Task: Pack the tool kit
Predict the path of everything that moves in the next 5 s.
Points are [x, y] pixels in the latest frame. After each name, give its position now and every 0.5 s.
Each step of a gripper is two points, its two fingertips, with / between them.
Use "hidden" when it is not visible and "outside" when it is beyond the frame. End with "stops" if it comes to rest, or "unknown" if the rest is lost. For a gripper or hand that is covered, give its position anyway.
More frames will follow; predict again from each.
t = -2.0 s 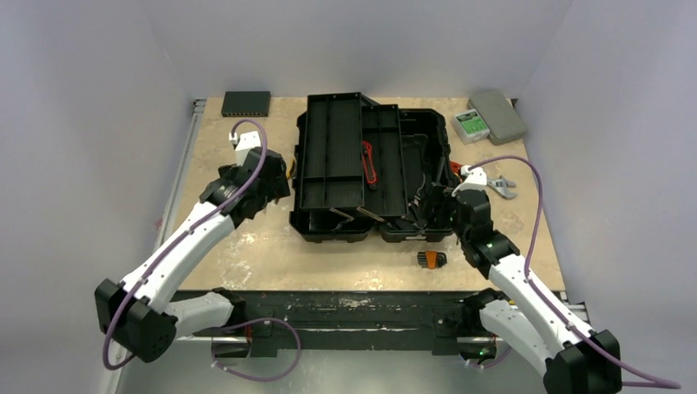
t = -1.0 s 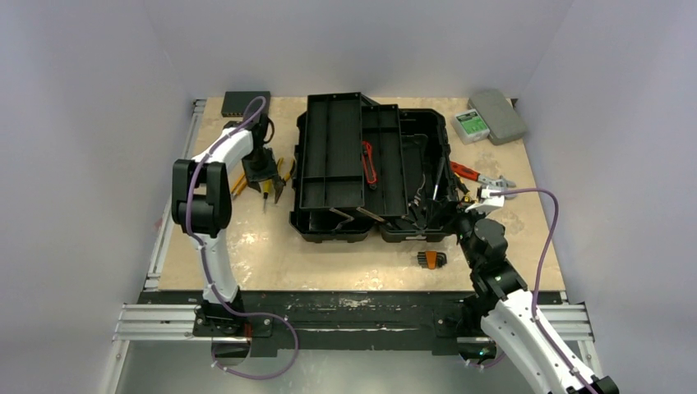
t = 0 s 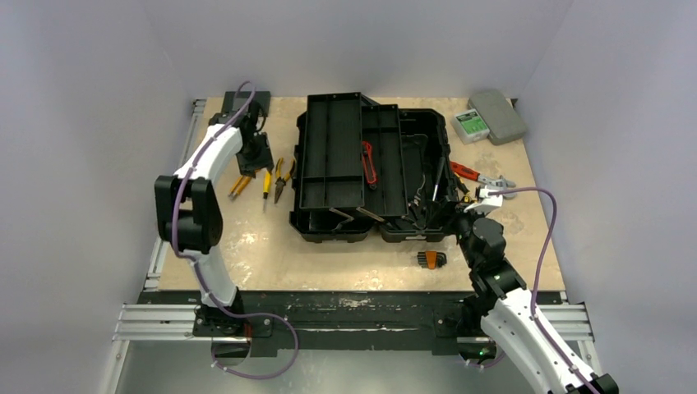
yellow-handled screwdriver: [266, 190] [263, 193] [266, 189] [283, 173] [312, 162] [341, 158] [354, 157] [360, 150] [357, 138] [375, 141] [385, 146]
robot's left gripper: [257, 176]/[269, 173] [263, 194]/[264, 193] [264, 197]/[265, 197] [268, 180]/[269, 180] [308, 164]/[309, 164] [346, 164]/[346, 163] [361, 163]/[362, 163] [361, 149]/[362, 148] [357, 142]/[358, 142] [371, 145]/[372, 145] [384, 154]/[385, 153]

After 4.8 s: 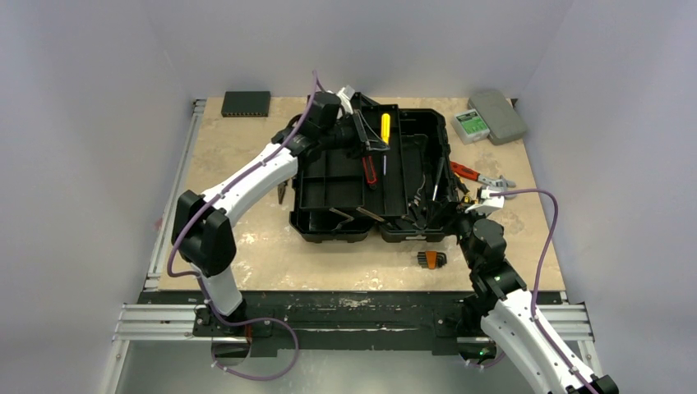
yellow-handled screwdriver: [386, 143] [384, 152] [388, 166] [389, 175] [387, 174] [387, 174] [386, 174] [380, 173] [367, 169] [362, 169] [359, 169]
black cantilever toolbox: [372, 169] [372, 169] [372, 169] [372, 169] [372, 169] [372, 169] [372, 169] [367, 167] [355, 163] [351, 163] [348, 163]
red utility knife: [369, 163] [369, 163] [369, 163] [369, 163] [369, 163] [369, 163] [369, 163] [362, 161] [349, 157] [345, 157] [342, 157]
robot's left gripper: [385, 147]/[386, 146] [380, 160]/[381, 159] [383, 161]/[395, 153] [367, 163]/[386, 156] [284, 180]/[317, 175] [264, 201]/[297, 195] [275, 215]/[303, 214] [269, 214]/[296, 214] [272, 216]/[299, 216] [281, 214]/[307, 217] [285, 213]/[310, 218]
robot's right gripper: [428, 201]/[453, 204] [428, 201]/[453, 204] [428, 201]/[453, 204] [428, 201]/[453, 204] [430, 201]/[457, 208] [435, 194]/[465, 204] [433, 200]/[461, 208] [416, 209]/[442, 214] [399, 206]/[424, 210] [392, 205]/[418, 208] [389, 204]/[415, 206]

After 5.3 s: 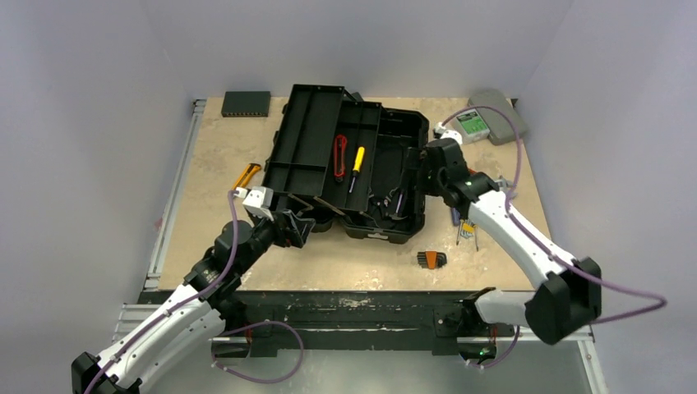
blue and red screwdriver: [453, 202] [453, 202] [453, 202] [447, 201] [442, 204] [434, 196] [419, 176] [396, 160] [358, 150] [342, 145] [319, 123]
robot's right gripper: [403, 178]/[433, 185] [453, 196]/[480, 214] [443, 201]/[462, 207] [439, 199]/[452, 203] [444, 197]/[445, 197] [447, 191]/[447, 191] [442, 172]/[442, 172] [385, 147]/[385, 147] [345, 139]/[346, 139] [343, 135]/[343, 135] [315, 114]/[315, 114]

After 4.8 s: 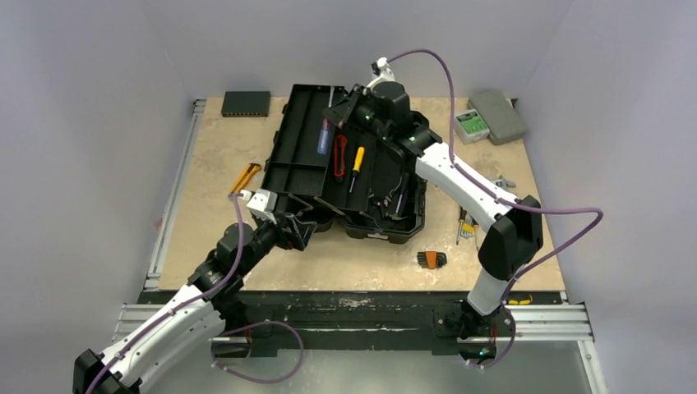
blue and red screwdriver: [326, 121] [306, 128] [304, 140] stops
black and yellow screwdriver: [462, 219] hidden hidden [462, 219] [462, 219] [462, 219] [462, 219] [452, 213] [451, 194] [434, 179] [368, 147]
robot's left gripper: [291, 214]/[315, 221] [291, 214]/[315, 222] [291, 214]/[315, 222] [291, 214]/[315, 222] [293, 215]/[316, 222] [294, 214]/[317, 222] [295, 214]/[318, 223] [295, 215]/[318, 223] [291, 222]/[316, 231] [291, 228]/[315, 238] [292, 229]/[316, 239]
robot's right gripper: [326, 113]/[326, 113] [306, 122]/[306, 122] [300, 123]/[317, 129] [336, 125]/[358, 131] [420, 184]/[452, 193] [446, 221]/[468, 232] [450, 207]/[466, 215] [453, 199]/[457, 201] [453, 175]/[458, 177] [430, 167]/[433, 169] [364, 133]/[367, 133]

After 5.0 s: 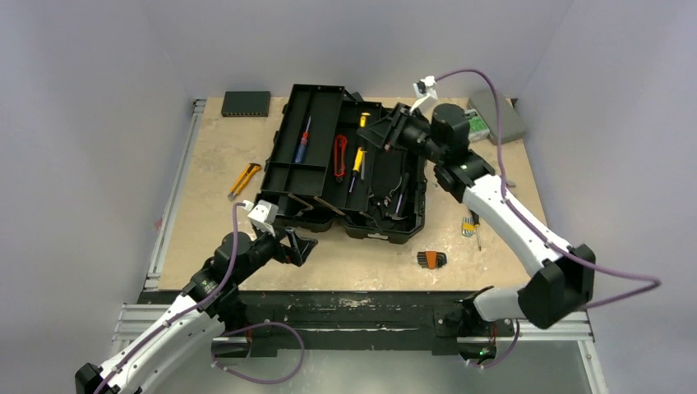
black and yellow screwdriver: [363, 145] [313, 129] [318, 126] [324, 123] [326, 123] [315, 124] stops
black and yellow screwdriver: [476, 224] hidden hidden hidden [476, 224] hidden hidden [476, 222] [476, 204] [476, 187] [441, 179]
robot's right gripper: [361, 131]/[364, 132] [312, 114]/[315, 115] [309, 104]/[312, 105] [316, 100]/[337, 111] [384, 107]/[411, 116] [434, 182]/[465, 194] [449, 206]/[478, 220] [459, 204]/[478, 213] [464, 203]/[471, 207] [472, 182]/[477, 184] [452, 159]/[456, 161]

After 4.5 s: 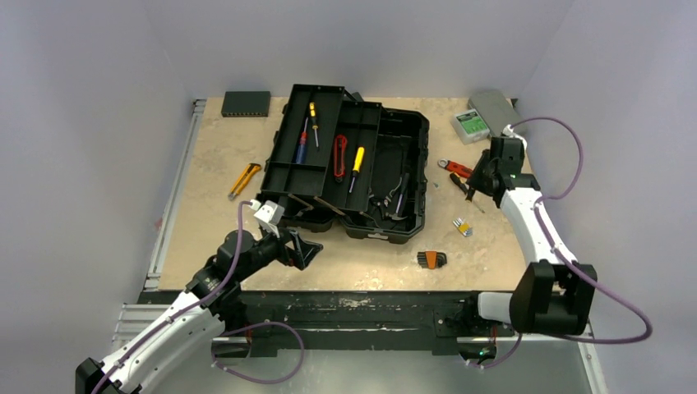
black and yellow screwdriver: [476, 186] [438, 178] [407, 172] [389, 174] [379, 188] stops
robot's right gripper: [472, 180]/[477, 182] [450, 158]/[454, 160] [403, 150]/[407, 152] [395, 149]/[404, 155] [412, 146]/[433, 158] [459, 175]/[486, 195] [459, 176]/[489, 189] [459, 166]/[484, 173] [451, 177]/[471, 182] [453, 185]/[465, 188] [458, 182]/[461, 183]

